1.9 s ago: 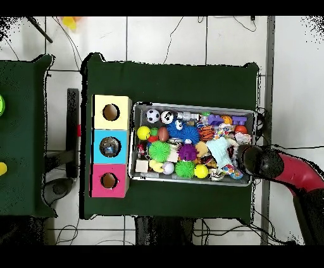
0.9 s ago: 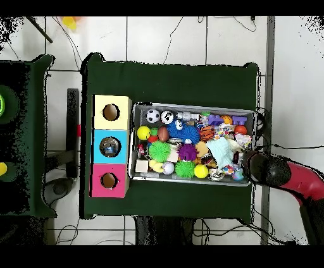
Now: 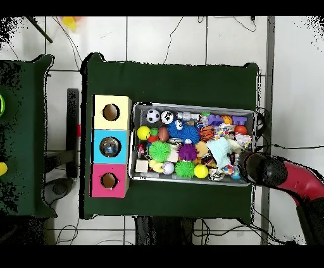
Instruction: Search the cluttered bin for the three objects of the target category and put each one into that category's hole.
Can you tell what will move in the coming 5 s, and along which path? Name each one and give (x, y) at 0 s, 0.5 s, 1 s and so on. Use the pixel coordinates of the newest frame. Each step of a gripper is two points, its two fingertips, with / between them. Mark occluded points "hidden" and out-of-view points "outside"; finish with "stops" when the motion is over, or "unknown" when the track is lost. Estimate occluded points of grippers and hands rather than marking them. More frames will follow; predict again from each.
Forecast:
gripper: (233, 154)/(239, 155) (232, 155)/(241, 156) (237, 161)/(247, 162) (239, 162)/(248, 163) (239, 162)/(239, 162) (236, 162)/(237, 162) (232, 162)/(241, 163) (232, 164)/(241, 164) (235, 165)/(244, 166) (236, 167)/(245, 168) (233, 160)/(242, 160)

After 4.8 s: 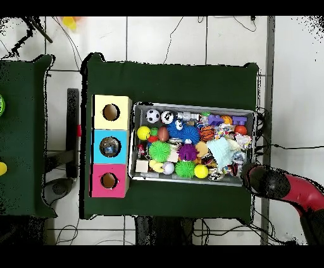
gripper: (233, 164)/(242, 165) (232, 157)/(239, 158) (232, 157)/(232, 157) (234, 159)/(234, 159) (241, 159)/(241, 159) (238, 158)/(244, 158) (236, 155)/(245, 155) (231, 153)/(241, 153) (226, 148)/(235, 148) (230, 146)/(239, 146) (241, 144)/(250, 145)

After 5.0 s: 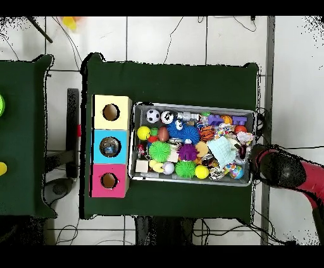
gripper: (241, 144)/(250, 145) (238, 145)/(247, 146) (235, 148)/(244, 149) (238, 151)/(247, 151) (239, 153)/(248, 153) (237, 155)/(246, 155) (237, 154)/(246, 154) (242, 154)/(242, 154) (240, 154)/(241, 154) (233, 155)/(242, 154) (235, 155)/(244, 155)

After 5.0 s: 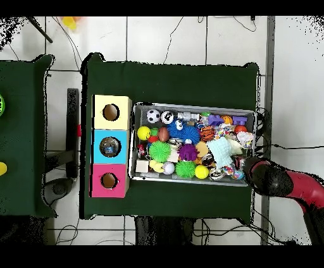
gripper: (235, 155)/(244, 155) (239, 160)/(248, 160) (244, 164)/(247, 164) (245, 165)/(246, 165) (245, 167)/(245, 167) (246, 170)/(246, 170) (243, 166)/(249, 166) (239, 165)/(249, 165) (231, 159)/(241, 158) (229, 156)/(238, 155) (242, 155)/(252, 155)

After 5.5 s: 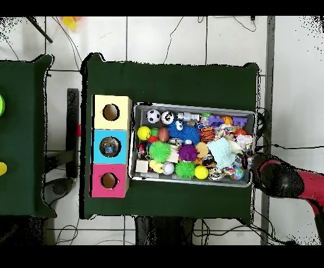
gripper: (243, 153)/(252, 153) (243, 153)/(253, 153) (244, 155)/(253, 155) (243, 157)/(253, 156) (236, 159)/(245, 158) (231, 158)/(240, 158) (232, 158)/(241, 158) (238, 159)/(248, 159) (237, 159)/(246, 158) (237, 152)/(246, 151) (244, 147)/(248, 147)

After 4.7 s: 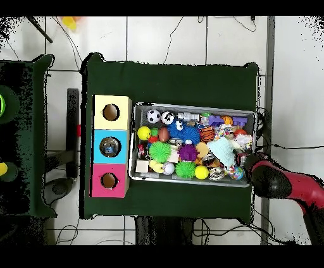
gripper: (237, 149)/(246, 149) (247, 146)/(247, 146) (246, 146)/(246, 146) (243, 146)/(247, 145) (241, 149)/(246, 149) (239, 157)/(246, 157) (238, 159)/(246, 158) (238, 159)/(241, 159) (238, 159)/(241, 159) (240, 162)/(243, 162) (234, 159)/(237, 159)

